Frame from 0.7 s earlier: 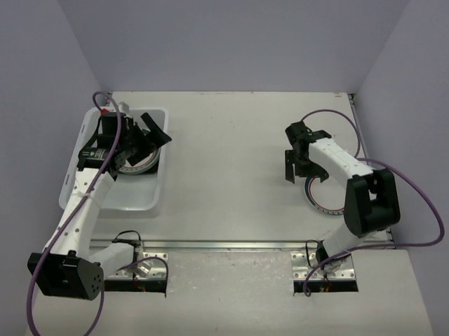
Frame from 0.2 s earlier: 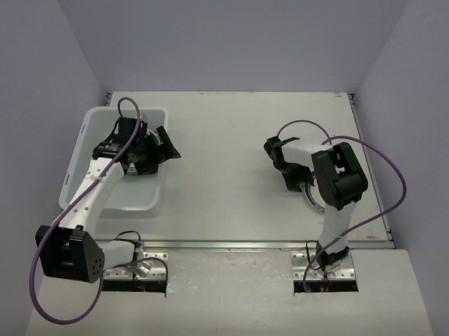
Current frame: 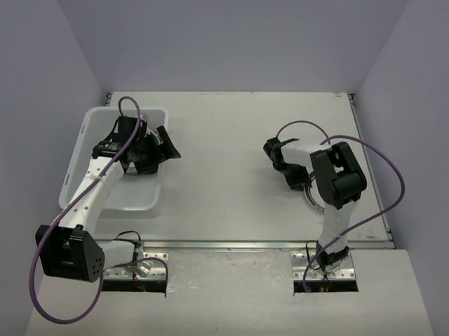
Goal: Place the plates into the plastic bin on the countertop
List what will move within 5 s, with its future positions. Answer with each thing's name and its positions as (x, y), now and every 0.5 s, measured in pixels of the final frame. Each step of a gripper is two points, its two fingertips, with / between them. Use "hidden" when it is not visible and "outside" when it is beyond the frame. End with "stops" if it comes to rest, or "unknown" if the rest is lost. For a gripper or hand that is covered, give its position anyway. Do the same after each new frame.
white plate with green and red rim: (330, 191) (281, 180) (232, 168) (207, 164) (163, 148) (126, 140) (132, 150) stops
robot's left gripper: (159, 166)/(180, 156) (161, 161)/(182, 153) (189, 157)/(204, 147) (201, 164)/(203, 162) (151, 131)/(151, 131) (115, 150)/(115, 150) (116, 169)/(124, 147) (115, 164)/(128, 144) (113, 163)/(129, 144) (113, 162)/(135, 150) (113, 141)/(138, 130)
robot's right gripper: (305, 189)/(310, 186) (293, 182)/(293, 182) (233, 186)/(233, 186) (221, 185)/(221, 185) (224, 184)/(237, 159) (239, 152)/(265, 144) (245, 158)/(270, 150) (241, 160)/(265, 153) (243, 164)/(266, 155) (250, 161)/(273, 151) (261, 156)/(287, 145)

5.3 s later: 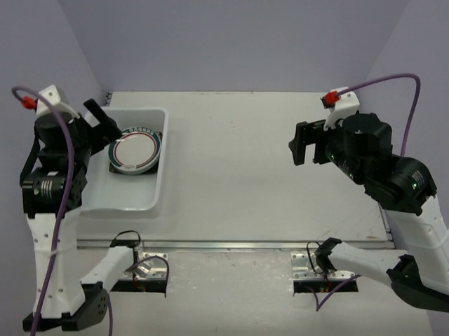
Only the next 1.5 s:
robot's left gripper: (88, 134)/(117, 120) (109, 157)/(133, 139) (76, 169)/(107, 155) (85, 166)/(116, 155)
robot's right gripper: (291, 142)/(322, 134) (297, 161)/(329, 156) (322, 175)/(355, 172) (317, 176)/(349, 173)

